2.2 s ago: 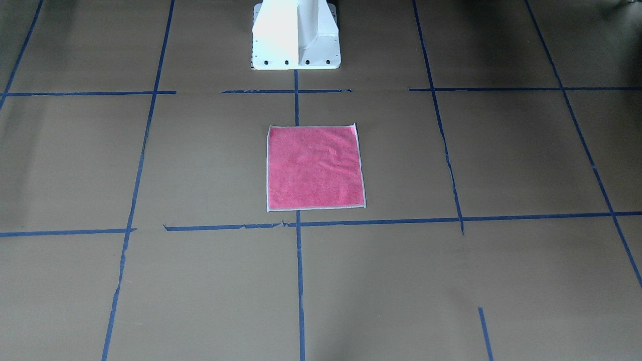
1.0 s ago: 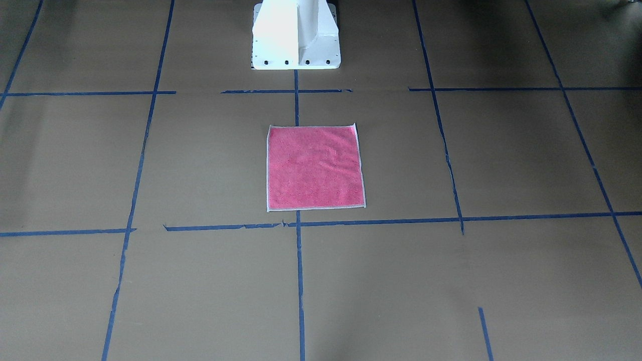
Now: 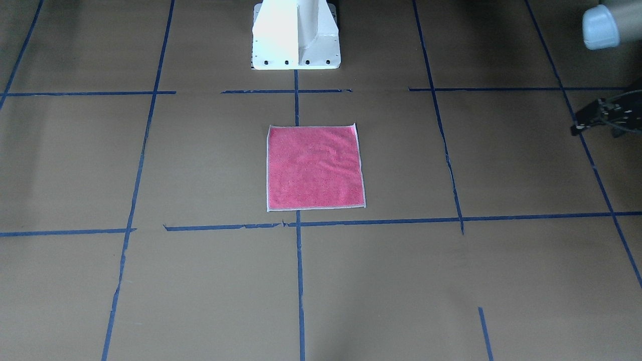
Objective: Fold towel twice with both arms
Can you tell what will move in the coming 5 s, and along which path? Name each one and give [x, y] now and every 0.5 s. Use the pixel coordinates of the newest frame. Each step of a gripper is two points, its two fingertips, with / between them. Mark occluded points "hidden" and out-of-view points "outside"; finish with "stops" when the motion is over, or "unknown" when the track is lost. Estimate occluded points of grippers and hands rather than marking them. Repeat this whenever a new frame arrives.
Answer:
robot's left gripper: [615, 135]/[577, 133] [495, 126]/[460, 127] [410, 112]/[376, 117] [374, 124]/[348, 131] [359, 130]/[340, 135] [359, 130]/[342, 134] [359, 129]/[344, 133] [358, 130]/[346, 133] [351, 130]/[351, 130] stops
robot's right gripper: outside outside [19, 174]/outside [107, 165]/[75, 162] [143, 161]/[111, 158] [147, 160]/[115, 157] [147, 160]/[116, 157] [147, 160]/[116, 157] [155, 159]/[124, 155] [214, 149]/[183, 145] [270, 126]/[239, 123]

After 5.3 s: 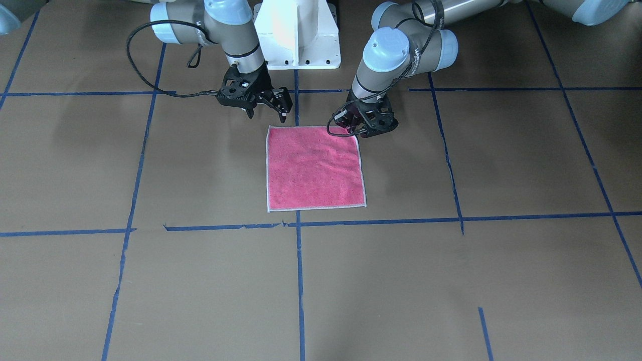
pink and grey towel: [315, 167] [315, 167] [315, 167] [315, 168] [315, 168] [315, 171] [315, 177] [315, 183] [315, 187] [316, 190] [316, 193]
robot's left gripper: [349, 131]/[349, 131] [350, 131]/[350, 131] [350, 131]/[350, 131] [351, 131]/[350, 131] [351, 133]/[351, 133] [355, 143]/[355, 143] [352, 152]/[352, 152] [358, 164]/[357, 164] [360, 171]/[359, 171] [360, 189]/[359, 189] [387, 207]/[364, 218]
robot's right gripper: [284, 121]/[254, 117] [285, 128]/[261, 124] [282, 132]/[261, 128] [274, 133]/[270, 132] [274, 131]/[273, 131] [273, 141]/[272, 140] [276, 157]/[276, 157] [272, 170]/[272, 170] [269, 176]/[269, 176] [267, 200]/[266, 200] [265, 232]/[247, 224]

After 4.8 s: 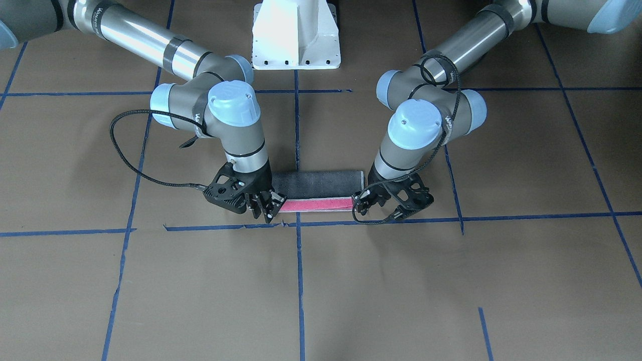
pink and grey towel: [316, 192] [315, 195] [315, 197] [315, 197] [315, 197] [315, 197] [309, 197] [301, 198] [292, 197] [282, 193] [276, 191]
robot's left gripper: [376, 205]/[363, 211] [386, 199]/[356, 213] [369, 175]/[344, 188] [359, 167]/[336, 179] [361, 168]/[341, 179] [361, 172]/[347, 180] [353, 175]/[352, 176] [331, 175]/[331, 175] [281, 186]/[281, 186] [262, 177]/[261, 177] [255, 176]/[244, 179]
robot's right gripper: [269, 220]/[260, 217] [262, 239]/[229, 226] [231, 234]/[197, 220] [199, 221]/[162, 209] [195, 219]/[158, 207] [194, 219]/[157, 207] [190, 219]/[154, 207] [168, 200]/[132, 192] [133, 172]/[96, 167] [121, 164]/[83, 160] [120, 165]/[82, 160]

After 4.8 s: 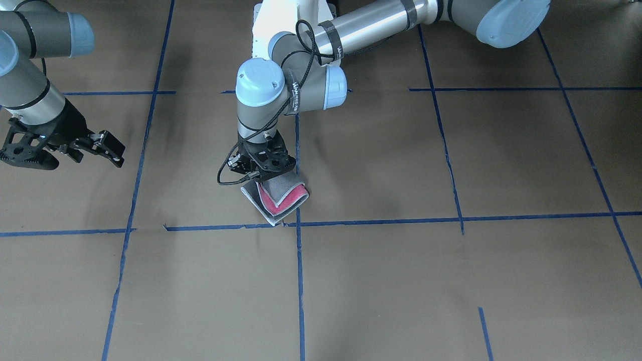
robot's left gripper: [255, 176]/[253, 177] [258, 176]/[233, 185] [300, 178]/[265, 193] [422, 167]/[387, 175] [573, 149]/[533, 152] outside/[637, 137] outside outside outside stops
robot's right gripper: [121, 164]/[83, 160] [119, 165]/[81, 161] [96, 166]/[56, 165] [5, 161]/outside outside outside outside stops

